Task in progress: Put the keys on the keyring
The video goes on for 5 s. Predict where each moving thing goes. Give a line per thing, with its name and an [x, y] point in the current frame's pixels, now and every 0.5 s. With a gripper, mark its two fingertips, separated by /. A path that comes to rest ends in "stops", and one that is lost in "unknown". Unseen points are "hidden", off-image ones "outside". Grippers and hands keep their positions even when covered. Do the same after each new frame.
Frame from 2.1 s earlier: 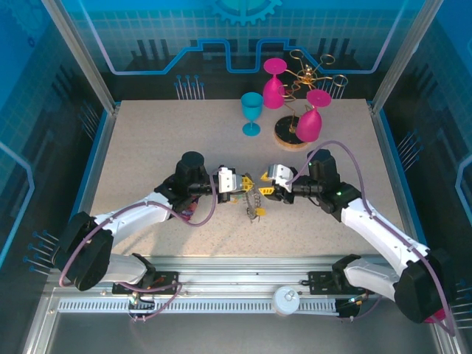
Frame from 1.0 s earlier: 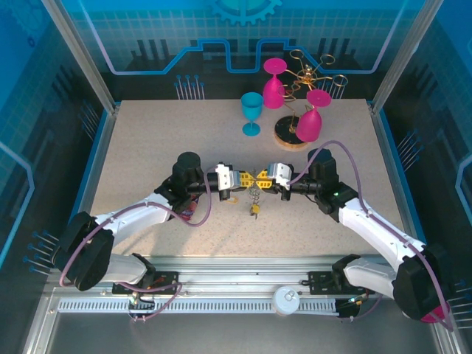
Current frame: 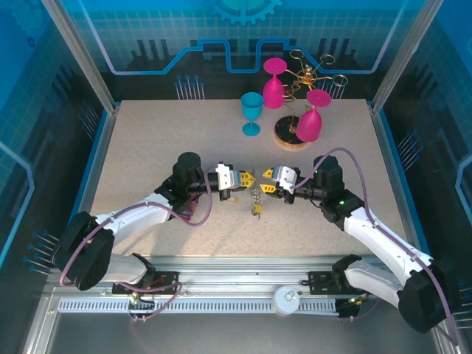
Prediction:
large metal keyring with keys: [255, 193] [254, 193] [253, 194] [255, 196] [253, 198] [253, 197] [254, 197] [260, 187] [273, 182] [282, 190] [278, 189]
robot's left gripper: [254, 180]/[254, 180] [254, 180]/[254, 181] [254, 181]/[254, 181] [253, 186]/[253, 186] [253, 186]/[253, 186] [253, 186]/[253, 187] [252, 172]/[254, 190] [243, 154]/[251, 175] [241, 150]/[250, 167] [273, 184]/[276, 192] [275, 181]/[277, 186]
robot's right gripper: [261, 185]/[263, 176] [257, 185]/[258, 179] [257, 185]/[259, 177] [260, 187]/[262, 178] [255, 188]/[256, 181] [255, 185]/[255, 185] [255, 185]/[255, 184] [262, 175]/[263, 175] [286, 166]/[287, 166] [283, 180]/[284, 181] [281, 183]/[281, 183]

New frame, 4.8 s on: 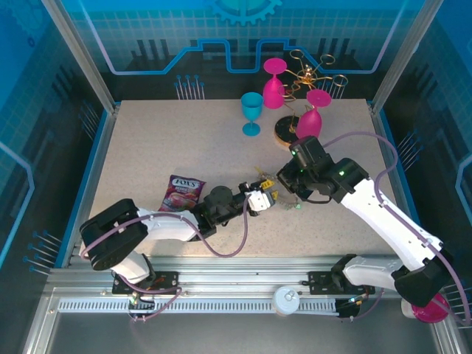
large metal keyring with keys: [280, 188] [276, 190] [273, 187] [272, 190] [263, 190] [263, 198] [264, 205] [263, 206] [261, 211] stops
robot's left gripper: [274, 184]/[277, 190] [275, 179]/[277, 184] [274, 179]/[274, 179] [271, 178]/[271, 178] [263, 184]/[263, 184] [264, 192]/[264, 192] [263, 193]/[263, 193] [262, 191]/[262, 195] [257, 194]/[258, 201] [259, 195]/[259, 195] [260, 194]/[260, 195]
robot's right gripper: [282, 180]/[282, 181] [279, 180]/[279, 181] [277, 178]/[278, 179] [285, 170]/[297, 180] [277, 184]/[281, 177] [268, 199]/[270, 189] [269, 195]/[269, 192] [267, 195]/[267, 194] [264, 197]/[264, 196] stops

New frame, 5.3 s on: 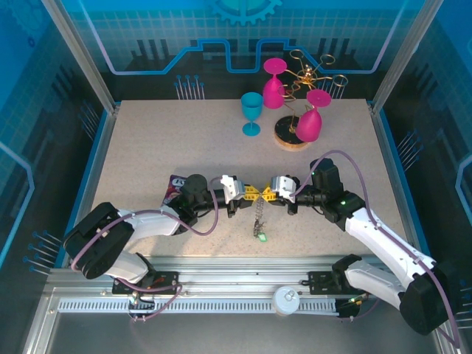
large metal keyring with keys: [260, 210] [259, 208] [257, 201] [224, 170] [213, 167] [201, 164] [192, 162] [191, 163] [193, 163] stops
key with yellow tag: hidden hidden hidden [232, 199] [232, 199] [232, 199] [232, 199] [232, 199] [239, 203] [252, 209] [252, 209]
robot's left gripper: [259, 193]/[260, 195] [260, 195]/[260, 195] [254, 188]/[254, 188] [218, 151]/[218, 151] [182, 145]/[183, 145] [181, 149]/[182, 149] [182, 149]/[182, 149] [182, 149]/[182, 149] [184, 151]/[184, 151] stops
robot's right gripper: [263, 195]/[263, 195] [264, 195]/[264, 195] [270, 187]/[277, 172] [264, 180]/[272, 171] [233, 189]/[240, 188] [227, 196]/[232, 197] [223, 195]/[227, 196] [224, 194]/[224, 194] [250, 205]/[251, 205] stops

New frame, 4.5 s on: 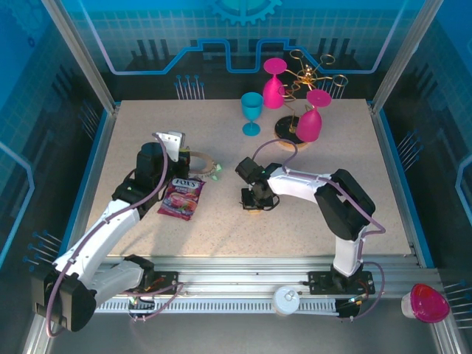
large metal keyring with keys: [198, 163] [195, 164] [192, 165] [192, 165] [194, 165] [195, 165] [195, 166] [196, 167] [199, 168] [215, 181] [230, 193]
key with yellow tag: [252, 209] [252, 209] [251, 208] [250, 207] [250, 206] [252, 206] [253, 206] [254, 206] [254, 205] [250, 198] [244, 194]
robot's left gripper: [186, 152]/[187, 152] [186, 152]/[187, 152] [187, 152]/[187, 152] [187, 152]/[187, 152] [187, 152]/[187, 152] [187, 152]/[187, 152] [187, 152]/[187, 152] [187, 152]/[187, 152] [188, 152]/[188, 152] [210, 169]/[210, 169] [227, 184]/[227, 184]
robot's right gripper: [251, 208]/[253, 208] [248, 207]/[251, 207] [247, 205]/[248, 205] [244, 205]/[247, 205] [245, 204]/[247, 204] [246, 204]/[249, 204] [247, 204]/[251, 204] [248, 203]/[251, 202] [248, 202]/[249, 202] [253, 186]/[253, 186] [247, 192]/[247, 192]

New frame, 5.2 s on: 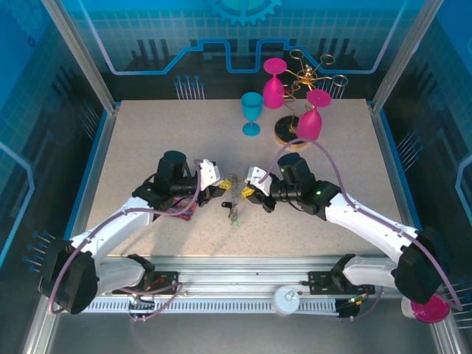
key with yellow tag: [243, 195] [239, 194] [239, 190] stops
robot's right gripper: [244, 194]/[244, 193] [241, 190]/[241, 189] [240, 186]/[240, 185] [241, 184]/[241, 183] [241, 187]/[246, 178] [238, 186]/[240, 178] [237, 182]/[238, 181] [240, 184]/[242, 174] [241, 186]/[244, 178] [245, 180]/[248, 174] [243, 185]/[245, 179]

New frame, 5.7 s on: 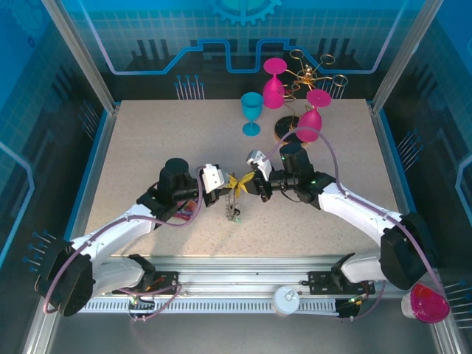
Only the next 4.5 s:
key with yellow tag: [237, 190] [243, 187] [248, 198] [241, 190] [242, 186] [246, 180] [246, 181] [244, 183] stops
robot's right gripper: [241, 184]/[241, 184] [244, 182]/[245, 181] [245, 196]/[250, 185] [238, 188]/[243, 178] [240, 184]/[240, 183] [242, 189]/[243, 188] [250, 187]/[250, 186] [248, 194]/[251, 184] [248, 182]/[251, 173] [242, 180]/[243, 175]

